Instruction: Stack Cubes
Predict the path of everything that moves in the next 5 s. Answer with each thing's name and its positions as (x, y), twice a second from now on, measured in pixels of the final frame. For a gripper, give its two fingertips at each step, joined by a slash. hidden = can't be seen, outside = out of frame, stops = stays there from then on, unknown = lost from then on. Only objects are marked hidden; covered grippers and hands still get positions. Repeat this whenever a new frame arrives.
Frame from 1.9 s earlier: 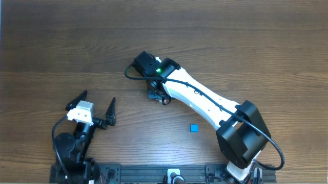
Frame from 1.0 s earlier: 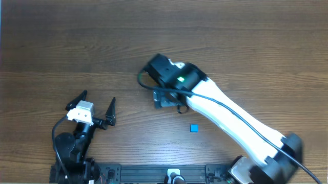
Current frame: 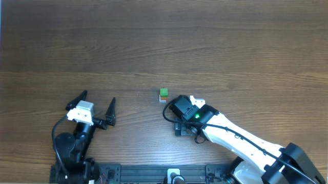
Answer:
robot's right gripper: (181, 127)/(205, 128) (182, 127)/(204, 128) (186, 127)/(201, 128) (190, 127)/(197, 128) (189, 126)/(194, 126) (188, 112)/(191, 112) (169, 86)/(172, 86) (164, 89)/(167, 89) (161, 89)/(165, 89) stops

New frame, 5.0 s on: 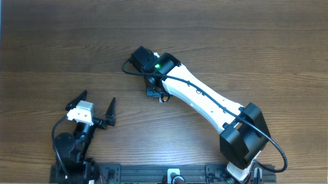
robot's right gripper: (161, 90)/(164, 90) (161, 90)/(164, 90) (161, 90)/(164, 90) (160, 90)/(164, 90) (158, 90)/(166, 90) (152, 91)/(172, 90) (150, 75)/(176, 73) (227, 39)/(261, 44) (239, 76)/(270, 83) (235, 90)/(263, 96) (223, 99)/(251, 99)

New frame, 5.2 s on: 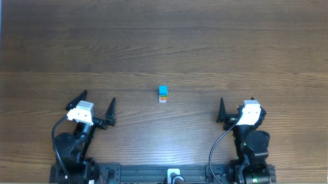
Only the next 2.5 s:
robot's right gripper: (223, 99)/(250, 99) (226, 93)/(254, 94) stops

